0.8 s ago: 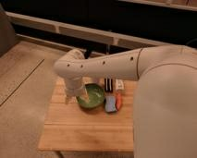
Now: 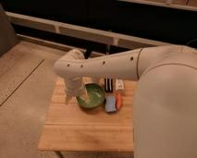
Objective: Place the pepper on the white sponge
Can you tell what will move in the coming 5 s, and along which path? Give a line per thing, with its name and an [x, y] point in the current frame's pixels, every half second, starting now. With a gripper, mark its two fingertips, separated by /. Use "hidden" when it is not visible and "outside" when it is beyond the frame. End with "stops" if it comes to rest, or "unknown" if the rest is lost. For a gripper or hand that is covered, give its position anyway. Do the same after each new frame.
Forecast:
robot's right gripper: [69, 105]/[88, 103] [69, 105]/[88, 103] [69, 105]/[88, 103] [69, 105]/[88, 103] [82, 92]/[100, 89] [89, 86]/[107, 84] [97, 93]/[114, 92] [112, 88]/[129, 88] [115, 88]/[132, 88] [119, 92]/[135, 93] [120, 96]/[136, 97]

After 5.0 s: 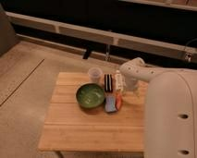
red-orange pepper: [119, 102] [119, 102] [119, 102] [119, 102] [119, 102] [119, 103] [120, 103] [122, 103] [120, 99] [118, 98] [115, 98]
robot's right gripper: [120, 96]/[136, 97] [118, 93]/[132, 94] [114, 94]/[129, 95] [116, 97]/[131, 98] [116, 97]/[131, 98] [114, 99]/[129, 100] [119, 100]/[127, 101] [123, 99]/[124, 99] [121, 93]/[123, 93] [116, 93]/[117, 93] [109, 95]/[119, 95]

